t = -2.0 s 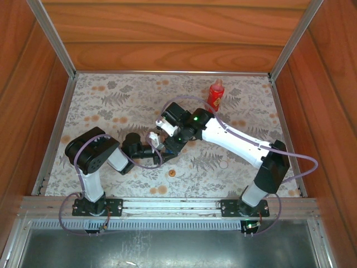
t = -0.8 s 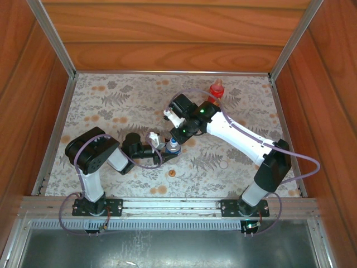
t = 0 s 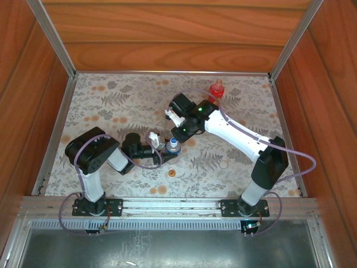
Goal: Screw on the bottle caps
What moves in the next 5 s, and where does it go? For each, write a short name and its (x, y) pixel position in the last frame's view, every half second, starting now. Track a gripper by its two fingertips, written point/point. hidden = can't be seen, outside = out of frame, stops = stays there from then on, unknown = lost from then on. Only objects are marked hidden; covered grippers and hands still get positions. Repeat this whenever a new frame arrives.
robot's right gripper: (176, 139)/(180, 136) (175, 136)/(182, 130) (178, 154)/(178, 142) (174, 150)/(172, 142) (173, 146)/(172, 138) (173, 147)/(172, 141) (173, 144)/(174, 139) (174, 140)/(179, 137) (179, 149)/(183, 136) (174, 148)/(173, 138) (173, 147)/(172, 141)

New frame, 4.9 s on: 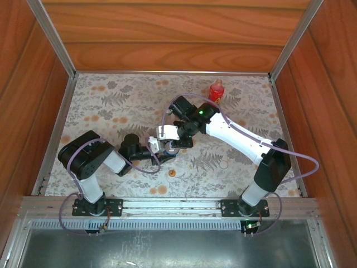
robot's left gripper: (173, 144)/(175, 156) (173, 144)/(175, 155) (172, 140)/(176, 151) (173, 142)/(176, 153) (174, 146)/(175, 157) (173, 146)/(175, 158) (172, 142)/(174, 153) (170, 138)/(174, 149) (172, 145)/(174, 156) stops
robot's right gripper: (174, 147)/(173, 140) (172, 146)/(172, 140) (170, 139)/(175, 136) (172, 147)/(177, 135) (173, 150)/(172, 140) (173, 148)/(172, 142) (170, 143)/(172, 137) (169, 139)/(176, 134) (174, 148)/(174, 137) (173, 150)/(172, 139) (173, 149)/(172, 144)

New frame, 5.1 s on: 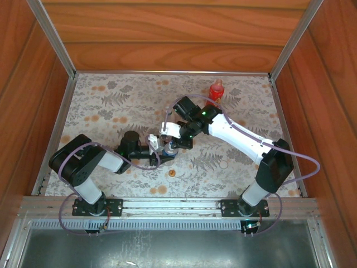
blue-label plastic bottle: (170, 152) (170, 150) (171, 147) (176, 149) (181, 148) (180, 129) (182, 126) (184, 137) (187, 143) (187, 138) (181, 118)
blue and white cap: (172, 143) (173, 140) (174, 137) (178, 139) (181, 137) (182, 116) hidden (186, 127) (189, 133) (189, 128) (184, 107)
robot's left gripper: (172, 145)/(174, 157) (170, 139)/(174, 149) (176, 140)/(178, 151) (185, 143)/(184, 156) (185, 143)/(184, 156) (180, 116)/(188, 127) (182, 113)/(191, 123) (188, 134)/(190, 147) (192, 142)/(190, 156) (190, 132)/(192, 146) (181, 106)/(190, 116)
robot's right gripper: (172, 148)/(173, 143) (169, 139)/(175, 136) (179, 144)/(183, 133) (178, 145)/(178, 136) (178, 144)/(178, 138) (179, 112)/(183, 108) (186, 112)/(194, 106) (185, 132)/(188, 121) (185, 143)/(183, 133) (184, 135)/(184, 128) (182, 100)/(188, 97)

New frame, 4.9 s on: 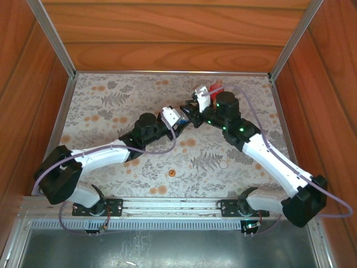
blue-label plastic bottle: (181, 121) (181, 111) (187, 120) (188, 121) (188, 119) (188, 117) (188, 116) (191, 120) (193, 113) (195, 107) (195, 104)
blue and white cap: (185, 110) (184, 98) (188, 107) (189, 108) (189, 106) (189, 104) (190, 104) (193, 107) (195, 101) (199, 95) (200, 93)
robot's left gripper: (182, 111)/(190, 121) (182, 101)/(189, 111) (191, 112)/(191, 125) (192, 116)/(189, 129) (192, 90)/(199, 101) (192, 91)/(199, 102) (192, 108)/(191, 121) (197, 113)/(194, 126) (198, 113)/(194, 126) (197, 94)/(203, 106) (198, 95)/(202, 107)
robot's right gripper: (182, 107)/(187, 103) (188, 99)/(198, 92) (189, 113)/(191, 100) (187, 113)/(187, 107) (191, 87)/(196, 83) (197, 91)/(205, 86) (192, 111)/(196, 100) (190, 112)/(192, 102) (190, 111)/(191, 105) (195, 92)/(200, 88) (193, 99)/(205, 88)

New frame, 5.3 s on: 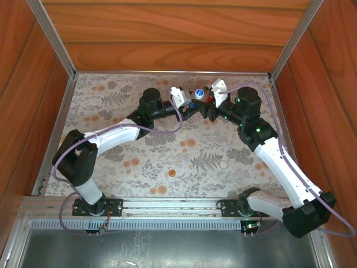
blue-label plastic bottle: (195, 104) (162, 95) (137, 93) (122, 100) (117, 103) (118, 103) stops
blue and white cap: (199, 93) (163, 83) (134, 80) (118, 88) (112, 91) (113, 91) (117, 94) hidden hidden (118, 94) (118, 94)
robot's left gripper: (198, 94)/(202, 107) (164, 73)/(174, 83) (124, 94)/(136, 98) (110, 103)/(121, 103) (112, 99)/(123, 98) (112, 99)/(124, 98) (110, 99)/(126, 98) (109, 94)/(130, 95) (148, 103)/(162, 114) (160, 111)/(170, 124) (165, 104)/(174, 115)
robot's right gripper: (193, 100)/(204, 89) (188, 107)/(202, 88) (177, 116)/(187, 96) (174, 118)/(184, 98) (175, 118)/(185, 98) (175, 118)/(185, 98) (176, 117)/(187, 97) (184, 112)/(199, 97) (196, 119)/(214, 112) stops

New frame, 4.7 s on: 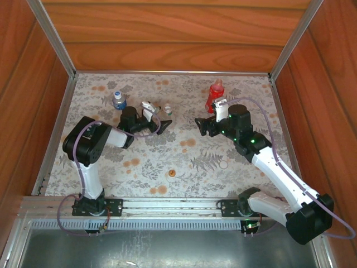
clear plastic bottle: (168, 117) (169, 117) (170, 119) (173, 131) (174, 137) (174, 143) (175, 146) stops
robot's left gripper: (161, 108)/(172, 121) (169, 105)/(175, 115) (172, 108)/(175, 115) (177, 121)/(180, 128) (178, 128)/(181, 135) (178, 134)/(180, 141) (178, 138)/(180, 146) (175, 134)/(181, 149) (171, 131)/(179, 148) (174, 136)/(180, 152) (175, 141)/(179, 154)
robot's right gripper: (196, 119)/(213, 113) (196, 120)/(213, 113) (207, 124)/(225, 125) (217, 151)/(234, 157) (217, 162)/(229, 167) (217, 160)/(224, 163) (206, 148)/(214, 150) (203, 142)/(217, 143) (204, 143)/(219, 143) (203, 138)/(218, 138) (203, 139)/(217, 138)

